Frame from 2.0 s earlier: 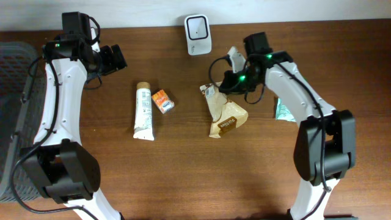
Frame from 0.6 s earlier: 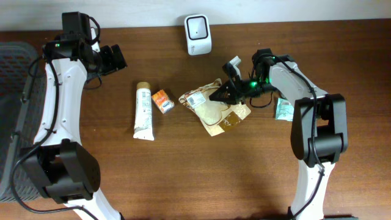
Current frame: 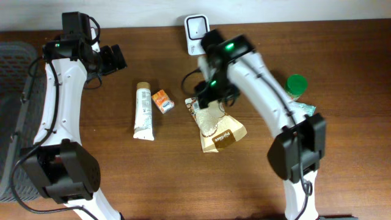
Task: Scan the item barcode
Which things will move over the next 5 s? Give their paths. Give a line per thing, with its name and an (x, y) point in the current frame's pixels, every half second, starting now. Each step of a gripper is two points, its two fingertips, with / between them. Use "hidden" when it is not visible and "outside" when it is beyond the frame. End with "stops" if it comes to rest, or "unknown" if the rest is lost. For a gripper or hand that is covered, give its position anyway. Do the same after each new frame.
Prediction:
beige and brown food pouch: (215, 124) (223, 122) (226, 119) (225, 107) (221, 84) (221, 98) (221, 103) (222, 103) (220, 108) (207, 106) (191, 100)
robot's left gripper: (95, 75)/(122, 62) (95, 75)/(122, 62) (95, 75)/(122, 62) (95, 75)/(122, 62) (95, 75)/(122, 62) (95, 75)/(122, 62) (102, 73)/(127, 59) (209, 75)/(209, 75) (203, 100)/(203, 100) (177, 67)/(177, 67) (170, 94)/(177, 91)
robot's right gripper: (202, 107)/(221, 100) (200, 129)/(225, 119) (214, 126)/(232, 109) (227, 121)/(229, 118) (221, 80)/(222, 80) (207, 93)/(232, 85) (229, 104)/(244, 108) (224, 105)/(238, 110) (221, 108)/(236, 114) (223, 114)/(225, 115) (203, 101)/(216, 106)

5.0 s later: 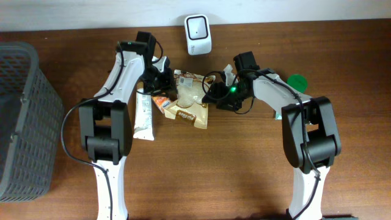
beige and brown food pouch: (191, 100) (195, 101) (195, 102) (191, 101) (191, 101) (191, 101) (191, 101) (191, 101) (181, 101) (180, 102) (183, 106)
robot's left gripper: (170, 94)/(177, 91) (182, 105)/(194, 98) (187, 106)/(196, 101) (184, 102)/(191, 98) (183, 102)/(192, 98) (183, 104)/(191, 100) (183, 105)/(191, 100) (186, 106)/(194, 102) (182, 102)/(182, 102) (181, 102)/(181, 102) (187, 100)/(187, 100)
robot's right gripper: (203, 101)/(216, 106) (206, 101)/(218, 105) (200, 107)/(206, 109) (197, 108)/(201, 109) (196, 108)/(200, 109) (196, 108)/(200, 109) (196, 108)/(200, 109) (193, 106)/(198, 107) (196, 103)/(204, 106) (197, 92)/(206, 94) (191, 92)/(191, 92)

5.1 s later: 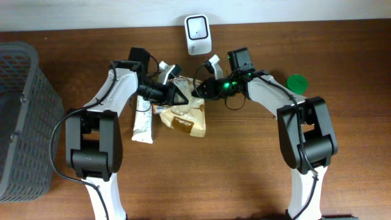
beige and brown food pouch: (184, 107) (197, 109) (197, 109) (193, 104) (190, 103) (191, 104) (192, 104) (180, 88) (163, 56) (174, 14) (183, 25)
robot's left gripper: (185, 102)/(188, 102) (185, 113)/(191, 112) (200, 117)/(200, 117) (180, 97)/(180, 97) (187, 106)/(187, 106) (181, 98)/(189, 97) (193, 107)/(196, 105) (175, 96)/(175, 96) (158, 37)/(158, 37) (173, 10)/(173, 10) (184, 24)/(184, 24)
robot's right gripper: (194, 94)/(194, 94) (205, 96)/(205, 96) (205, 96)/(205, 96) (218, 100)/(224, 103) (198, 101)/(200, 101) (202, 108)/(202, 108) (201, 105)/(201, 105) (228, 81)/(237, 85) (224, 89)/(243, 93) (230, 90)/(254, 95) (231, 90)/(256, 95)

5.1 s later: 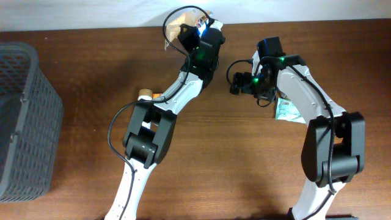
beige and brown food pouch: (185, 28) (181, 33) (192, 67) (260, 95) (316, 149) stops
robot's left gripper: (183, 24)/(183, 24) (173, 25)/(173, 25) (180, 61)/(180, 61) (261, 95)/(261, 95) (240, 86)/(262, 92) (120, 62)/(150, 61) (114, 65)/(144, 64) stops
robot's right gripper: (231, 90)/(256, 95) (231, 91)/(256, 95) (244, 82)/(268, 87) (305, 77)/(334, 86) (303, 78)/(330, 88) (207, 77)/(229, 77) (161, 99)/(171, 99) (163, 110)/(165, 110) (214, 97)/(214, 97) (181, 137)/(193, 128) (193, 126)/(196, 123)

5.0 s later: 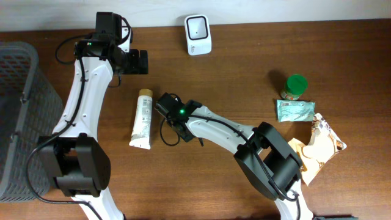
small orange packet: hidden (192, 118) (194, 117) (197, 113) (205, 105) (211, 99) (207, 100) (203, 89) (208, 62) hidden hidden
robot's right gripper: (193, 126)/(196, 123) (192, 107)/(192, 107) (197, 102)/(204, 97) (185, 123)/(185, 123) (198, 105)/(198, 105) (221, 94)/(229, 92) (212, 104)/(214, 103) (206, 83)/(206, 83) (215, 65)/(215, 65) (212, 3)/(212, 3) (206, 25)/(206, 25)

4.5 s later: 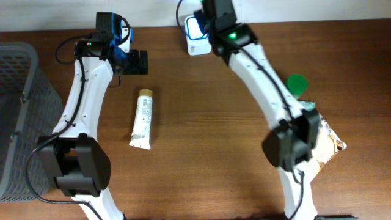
small orange packet: hidden hidden hidden (260, 89) (277, 130) stops
white tube with gold cap: (142, 120) (142, 120) (142, 120) (142, 120) (142, 120) (142, 120) (156, 120) (178, 119) (187, 110) (199, 85) (209, 41)
robot's right gripper: (212, 3)/(212, 3) (206, 25)/(206, 25) (199, 28)/(199, 27) (273, 100)/(273, 100) (267, 96)/(284, 99) (163, 100)/(176, 102) (143, 126)/(145, 127) (191, 119)/(192, 119) (187, 124)/(188, 124) (204, 95)/(204, 95) (218, 68)/(218, 68)

